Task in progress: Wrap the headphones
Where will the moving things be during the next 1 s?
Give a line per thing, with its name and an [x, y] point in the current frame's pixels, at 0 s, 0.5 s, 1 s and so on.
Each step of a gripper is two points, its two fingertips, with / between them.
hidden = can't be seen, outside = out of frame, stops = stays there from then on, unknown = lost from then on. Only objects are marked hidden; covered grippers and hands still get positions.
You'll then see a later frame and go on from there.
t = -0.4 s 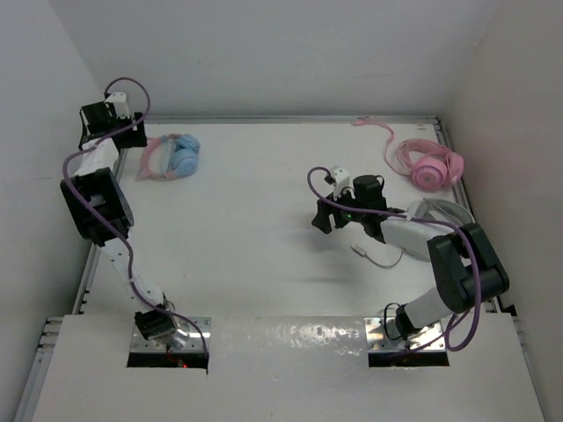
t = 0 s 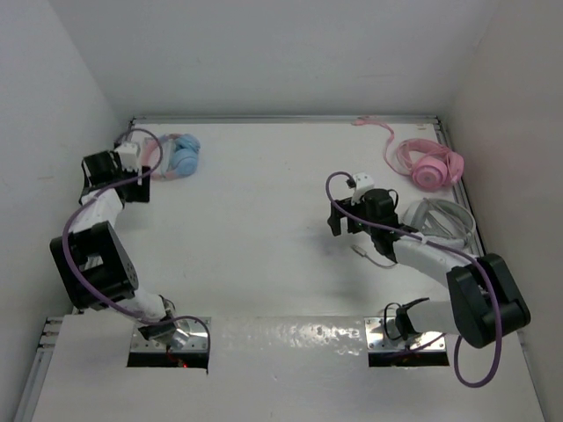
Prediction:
robot's left gripper: [120, 190]/[144, 193] [130, 233]/[153, 235] [126, 230]/[150, 231]
robot's right gripper: [330, 219]/[355, 212] [354, 236]/[381, 238] [357, 230]/[385, 234]

